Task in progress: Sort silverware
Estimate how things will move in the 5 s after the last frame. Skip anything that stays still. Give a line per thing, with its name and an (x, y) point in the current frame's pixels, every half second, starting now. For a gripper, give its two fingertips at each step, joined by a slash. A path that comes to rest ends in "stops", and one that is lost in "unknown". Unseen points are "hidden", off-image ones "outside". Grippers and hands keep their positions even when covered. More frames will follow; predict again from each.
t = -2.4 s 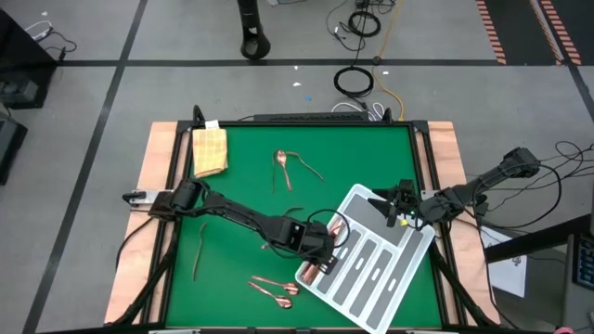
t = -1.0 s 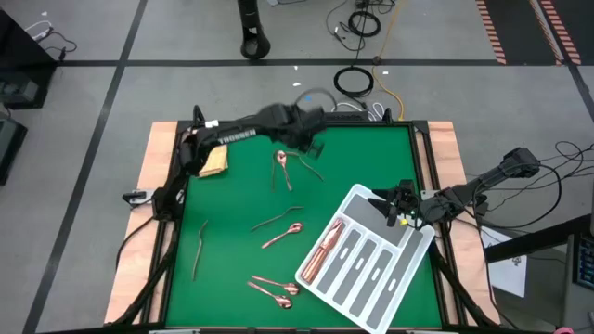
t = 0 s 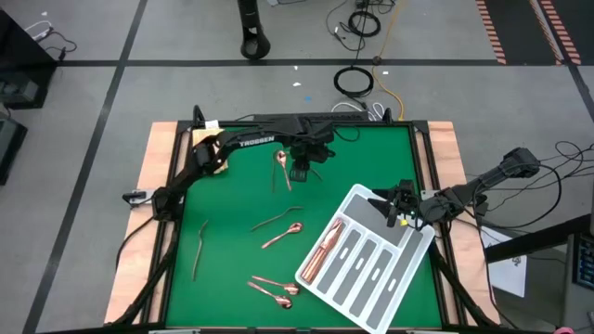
robot's left gripper: (305, 160)/(303, 168) (305, 159)/(303, 166) (302, 161)/(302, 161) (296, 153)/(296, 153) (296, 149)/(293, 155) (294, 151)/(291, 158) (293, 151)/(293, 151) (294, 146)/(294, 146) (299, 146)/(299, 146) (296, 164)/(296, 164) (281, 158)/(281, 158)
robot's right gripper: (368, 199)/(372, 191) (368, 199)/(372, 191) (368, 199)/(372, 191) (368, 199)/(372, 191) (368, 197)/(373, 189) (369, 197)/(373, 189) (369, 196)/(373, 188) (369, 196)/(373, 188) (369, 196)/(373, 189) (371, 175)/(376, 168) (332, 153)/(340, 145)

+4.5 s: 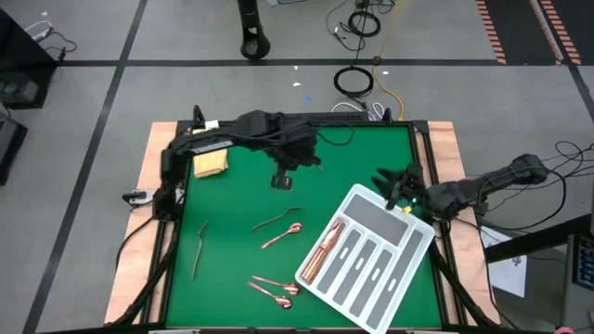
copper fork: (308, 156) (308, 156) (308, 156) (308, 156) (308, 156) (342, 133) (354, 196) (346, 226) (339, 256) (339, 256) (335, 261)
robot's left gripper: (296, 164)/(296, 164) (281, 158)/(281, 158) (236, 166)/(236, 167) (229, 174)/(229, 174) (227, 172)/(227, 172) (229, 172)/(229, 172) (233, 171)/(233, 171) stops
robot's right gripper: (371, 175)/(376, 168) (332, 153)/(340, 145) (311, 156)/(317, 149) (312, 165)/(317, 158) (316, 162)/(316, 162) (347, 156)/(347, 156) (347, 207)/(347, 207) (335, 252)/(335, 252) (334, 265)/(334, 265) (335, 268)/(335, 268) (332, 272)/(339, 271)

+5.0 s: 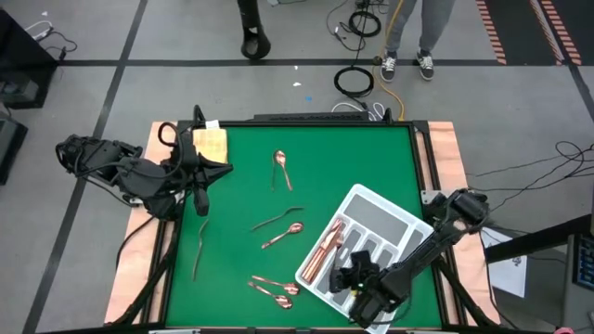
copper fork: (278, 218) (278, 218) (278, 218) (278, 218) (278, 218) (278, 218) (278, 218) (278, 218) (283, 218) (317, 230) (338, 249)
robot's left gripper: (233, 167)/(234, 168) (231, 168)/(231, 169) (229, 168)/(230, 169) (229, 168)/(230, 169) (229, 168)/(229, 169) (229, 168)/(229, 169) (228, 170)/(229, 171) (227, 169)/(227, 170) (225, 165)/(225, 166) (221, 163)/(222, 164) (221, 162)/(221, 163)
robot's right gripper: (332, 272)/(339, 271) (342, 232)/(348, 227) (335, 233)/(338, 226) (341, 236)/(345, 229) (330, 236)/(333, 229) (343, 238)/(346, 231) (297, 222)/(298, 215) (295, 216)/(293, 205) (296, 205)/(296, 205) (340, 207)/(340, 207) (365, 240)/(365, 240)

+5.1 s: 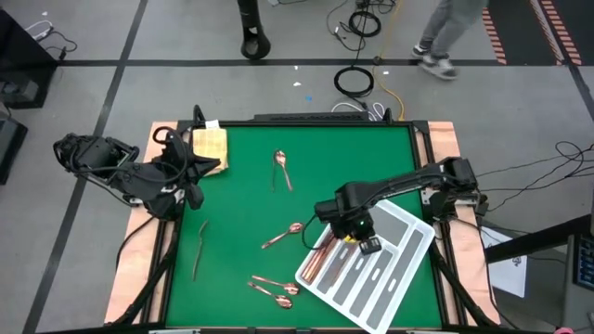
robot's left gripper: (221, 162)/(221, 163) (221, 161)/(221, 162) (221, 161)/(221, 162) (210, 153)/(211, 153) (199, 141)/(200, 142) (195, 143)/(195, 143) (192, 143)/(193, 144) (261, 154)/(262, 154) (269, 158)/(275, 159) (270, 170)/(278, 171) (272, 170)/(272, 170)
robot's right gripper: (364, 240)/(364, 240) (360, 241)/(360, 240) (337, 216)/(334, 205) (268, 167)/(276, 162) (269, 168)/(276, 165) (262, 169)/(267, 168) (281, 153)/(284, 151) (342, 118)/(345, 115) (359, 109)/(362, 106) (356, 114)/(359, 110) (361, 120)/(364, 116)

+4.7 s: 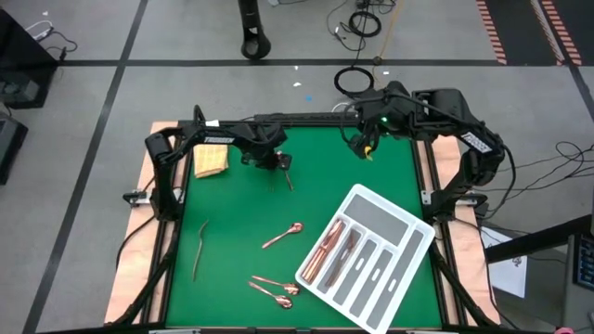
copper fork: (274, 171) (284, 161) (303, 188) (324, 224) (340, 254) stops
copper spoon: (284, 235) (284, 235) (284, 235) (284, 235) (284, 235) (284, 235) (284, 235) (284, 235) (286, 238) (294, 238) (314, 236)
robot's left gripper: (270, 174)/(273, 174) (283, 164)/(283, 164) (326, 204)/(326, 204) (336, 253)/(336, 253) (344, 256)/(345, 256) (342, 251)/(346, 256) (296, 209)/(302, 219) (278, 220)/(283, 230) (283, 227)/(288, 237) (284, 232)/(289, 242) (286, 228)/(286, 228)
robot's right gripper: (354, 118)/(357, 115) (381, 119)/(384, 116) (401, 114)/(404, 110) (397, 110)/(401, 107) (391, 113)/(395, 109) (389, 119)/(392, 115) stops

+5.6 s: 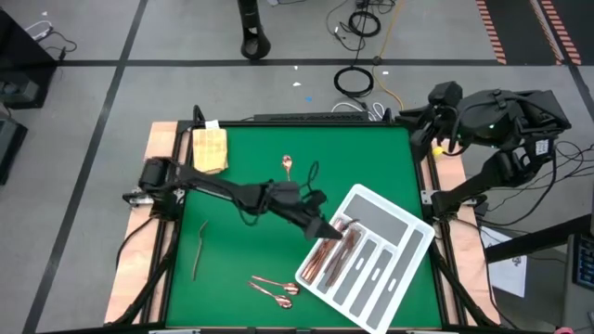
copper spoon: (339, 233) (353, 253) (356, 255) (355, 258) (356, 266) (354, 269) stops
robot's left gripper: (341, 240)/(341, 240) (357, 255)/(357, 256) (361, 254)/(361, 254) (358, 256)/(358, 257) (359, 265)/(360, 265) (359, 264)/(362, 268) (360, 251)/(364, 259) (292, 163)/(301, 167) (282, 151)/(288, 156) (286, 164)/(289, 169) (293, 166)/(293, 166)

